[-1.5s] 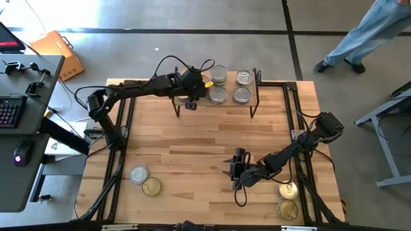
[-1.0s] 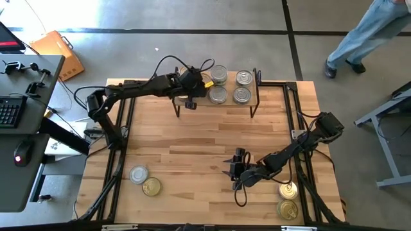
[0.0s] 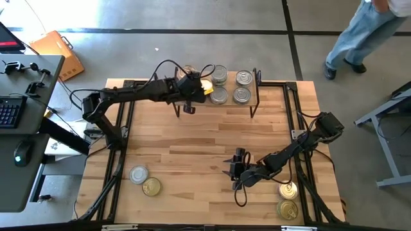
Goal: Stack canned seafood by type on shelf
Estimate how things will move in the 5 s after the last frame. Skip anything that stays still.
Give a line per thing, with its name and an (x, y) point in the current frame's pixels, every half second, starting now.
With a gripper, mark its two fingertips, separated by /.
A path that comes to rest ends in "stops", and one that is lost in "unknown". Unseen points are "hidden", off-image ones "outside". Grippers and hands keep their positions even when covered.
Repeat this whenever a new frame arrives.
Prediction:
gold-lidded can with purple label: (204, 87) (204, 91) (204, 95) (204, 97) (204, 99) (204, 100) (204, 109) (205, 129) (206, 148) (205, 158) (203, 155)
robot's left gripper: (201, 91)/(201, 91) (201, 98)/(201, 98) (201, 103)/(201, 103) (200, 104)/(200, 104) (200, 104)/(200, 104) (200, 105)/(200, 105) (200, 104)/(200, 104) (188, 114)/(187, 116) (197, 155)/(197, 157) (206, 145)/(202, 158) (204, 133)/(202, 145)
robot's right gripper: (222, 171)/(223, 162) (222, 171)/(223, 162) (221, 165)/(223, 157) (207, 140)/(207, 132) (210, 111)/(209, 102) (207, 110)/(205, 100) (206, 111)/(206, 105) (198, 135)/(198, 127) (208, 163)/(208, 155) (208, 155)/(209, 147) (206, 150)/(207, 143)

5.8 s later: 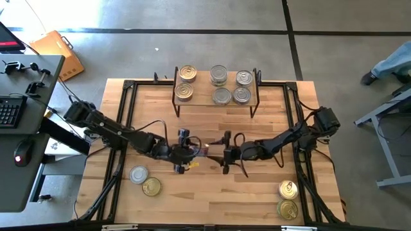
gold-lidded can with purple label: (200, 150) (192, 106) (189, 72) stops
robot's left gripper: (197, 145)/(196, 153) (189, 100)/(191, 107) (182, 63)/(183, 71) (185, 61)/(186, 69) (184, 63)/(185, 71) (187, 64)/(187, 75) (189, 66)/(190, 77) (190, 67)/(192, 79) (189, 79)/(193, 90) (196, 123)/(198, 131) (192, 128)/(195, 136)
robot's right gripper: (207, 156)/(207, 144) (213, 154)/(214, 142) (213, 155)/(215, 143) (213, 155)/(215, 143) (214, 155)/(215, 143) (214, 155)/(215, 143) (214, 155)/(215, 143) (214, 155)/(215, 143) (214, 154)/(215, 142) (222, 129)/(225, 122) (225, 103)/(226, 102)

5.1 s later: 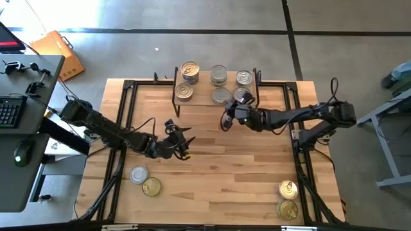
robot's left gripper: (191, 128)/(195, 136) (192, 130)/(195, 137) (191, 134)/(195, 142) (192, 135)/(195, 143) (192, 134)/(195, 142) (192, 136)/(195, 144) (191, 150)/(192, 159) (191, 151)/(192, 159) (192, 153)/(193, 162) stops
robot's right gripper: (224, 102)/(225, 102) (217, 100)/(217, 100) (224, 117)/(224, 117) (247, 143)/(247, 143) (274, 172)/(275, 169) (274, 178)/(274, 177) (259, 182)/(259, 182) (276, 184)/(276, 184) (286, 192)/(286, 192) (284, 181)/(285, 179) (278, 196)/(280, 189)

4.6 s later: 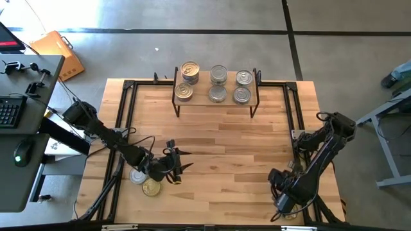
yellow-gold pull-tab can: (288, 210) hidden hidden hidden (230, 185) (215, 171) (215, 170) (216, 167) (215, 166) (215, 165) (220, 165)
robot's left gripper: (192, 154)/(193, 162) (192, 154)/(193, 162) (192, 154)/(193, 162) (192, 154)/(193, 162) (192, 154)/(193, 163) (206, 175)/(203, 182) (211, 174)/(208, 179) (210, 173)/(210, 173) (212, 171)/(212, 171) (213, 171)/(213, 171) (209, 163)/(209, 165)
robot's right gripper: (282, 181)/(283, 178) (280, 201)/(282, 193) (288, 206)/(290, 204) (274, 209)/(274, 209) (219, 188)/(219, 188) (222, 185)/(222, 185) (224, 185)/(224, 185) (221, 190)/(221, 187) (220, 185)/(219, 175) (216, 175)/(215, 167) (219, 174)/(219, 169)

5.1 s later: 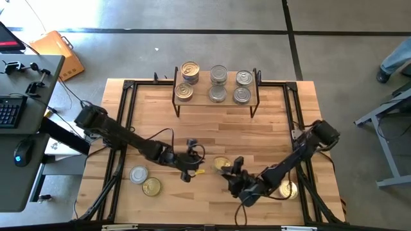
yellow-gold pull-tab can: (222, 165) (233, 105) (237, 95) (241, 84) (244, 77) stops
pale gold can with pinkish label: (288, 190) (288, 190) (288, 190) (288, 190) (288, 190) (288, 190) (288, 190) (288, 190) (288, 188) (290, 184) (292, 180)
robot's right gripper: (221, 172)/(221, 168) (233, 115)/(234, 110) (243, 83)/(243, 79) (242, 84)/(244, 76) (241, 87)/(243, 78) (244, 83)/(246, 74) (243, 83)/(247, 75) (242, 130)/(243, 120) (253, 177)/(254, 167) (273, 192)/(277, 183) (287, 193)/(288, 191)

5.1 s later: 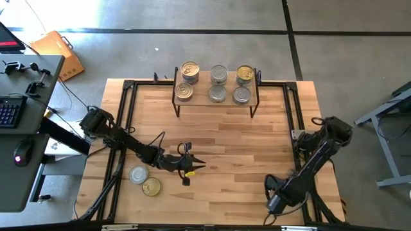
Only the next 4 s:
pale gold can with pinkish label: (292, 179) (269, 168) (254, 164) (226, 169) (210, 173) (207, 168) (207, 168) (208, 166) (210, 165)
robot's left gripper: (206, 164)/(205, 166) (205, 166)/(205, 168) (206, 166)/(205, 168) (205, 166)/(205, 168) (202, 167)/(202, 167) (199, 179)/(199, 179) (202, 175)/(201, 178) (205, 170)/(204, 174) (209, 173)/(209, 173)
robot's right gripper: (284, 192)/(285, 191) (257, 183)/(257, 183) (252, 179)/(252, 179) (228, 181)/(228, 181) (216, 182)/(216, 182) (225, 159)/(225, 159) (221, 175)/(221, 175) (219, 179)/(219, 179) (216, 182)/(215, 174)

